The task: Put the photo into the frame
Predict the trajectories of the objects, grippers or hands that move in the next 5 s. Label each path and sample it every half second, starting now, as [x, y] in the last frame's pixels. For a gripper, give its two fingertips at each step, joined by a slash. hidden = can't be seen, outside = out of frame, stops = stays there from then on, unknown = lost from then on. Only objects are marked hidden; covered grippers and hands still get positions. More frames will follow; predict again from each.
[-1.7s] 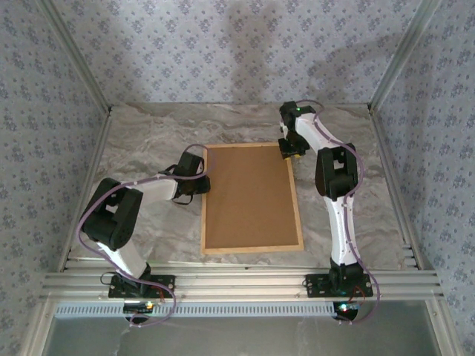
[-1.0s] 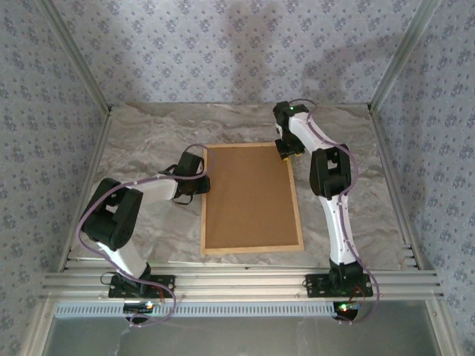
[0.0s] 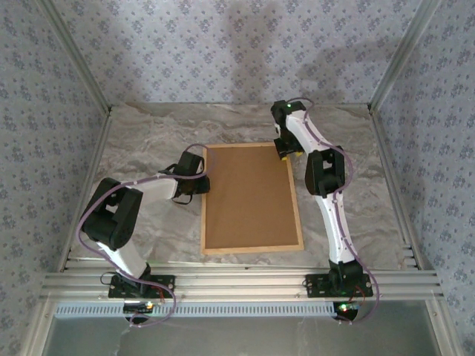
robot's right gripper: [285, 159]/[295, 156] [285, 159]/[295, 155] [282, 160]/[292, 156] [277, 157]/[294, 152] [283, 156]/[303, 149] [287, 155]/[307, 150] [288, 155]/[308, 150] [287, 157]/[306, 152] [286, 157]/[305, 150] [284, 158]/[302, 152] [283, 158]/[301, 153]

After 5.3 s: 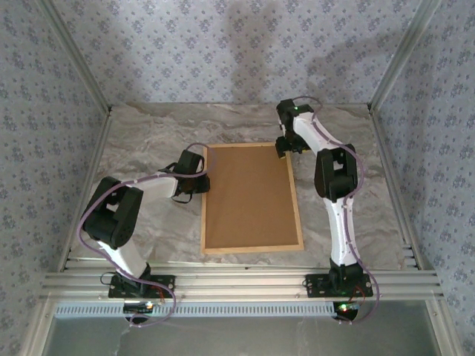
robot's right gripper: [285, 156]/[302, 151] [289, 156]/[305, 152] [287, 157]/[303, 153] [286, 157]/[301, 154] [286, 158]/[300, 155] [285, 158]/[299, 155] [283, 159]/[297, 156] [283, 159]/[297, 157] [279, 157]/[293, 158] [295, 158]/[309, 158] [294, 177]/[308, 176]

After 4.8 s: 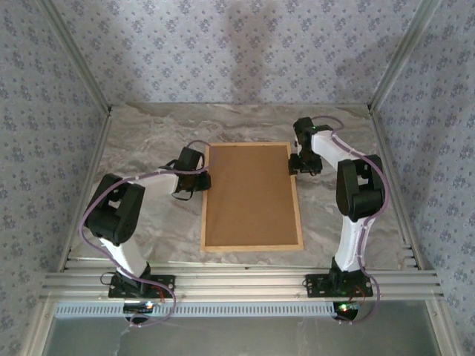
robot's right gripper: [295, 174]/[309, 173] [293, 181]/[307, 180] [292, 182]/[305, 181] [290, 182]/[304, 182] [288, 183]/[301, 183] [287, 184]/[300, 183] [296, 206]/[310, 206] [292, 214]/[307, 214] [290, 215]/[304, 215] [290, 211]/[304, 211] [293, 211]/[306, 210]

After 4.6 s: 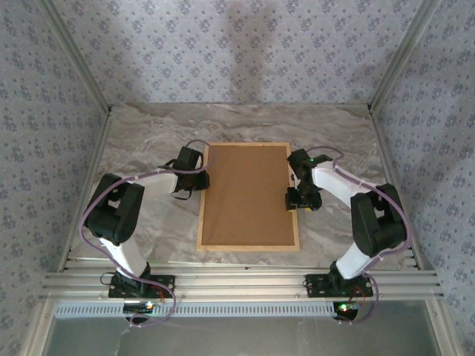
robot's right gripper: [292, 209]/[305, 209] [293, 211]/[306, 211] [291, 212]/[304, 212] [289, 212]/[302, 212] [293, 215]/[306, 215] [292, 216]/[304, 216] [289, 217]/[302, 217] [287, 217]/[299, 218] [289, 215]/[301, 214] [288, 183]/[300, 185] [287, 176]/[296, 178]

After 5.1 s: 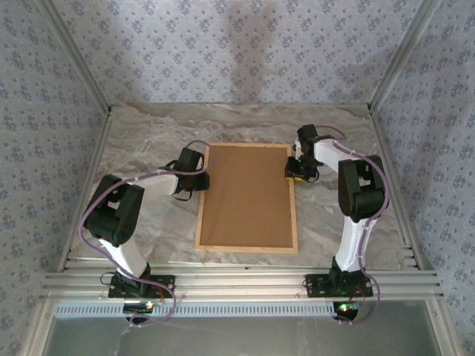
robot's left gripper: [202, 183]/[206, 183] [197, 184]/[207, 184] [191, 163]/[202, 161] [195, 159]/[204, 158] [197, 160]/[206, 159] [199, 159]/[209, 158] [201, 157]/[212, 157] [202, 157]/[212, 158] [202, 157]/[214, 158] [198, 160]/[211, 161] [193, 186]/[204, 185]

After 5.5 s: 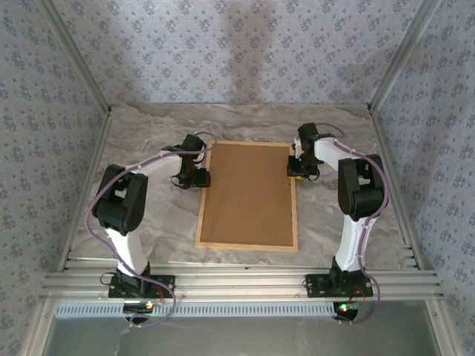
robot's left gripper: [196, 185]/[206, 185] [198, 186]/[209, 186] [199, 187]/[211, 187] [196, 185]/[210, 186] [190, 204]/[202, 204] [191, 222]/[201, 222] [194, 222]/[204, 222] [196, 224]/[208, 223] [197, 223]/[211, 223] stops

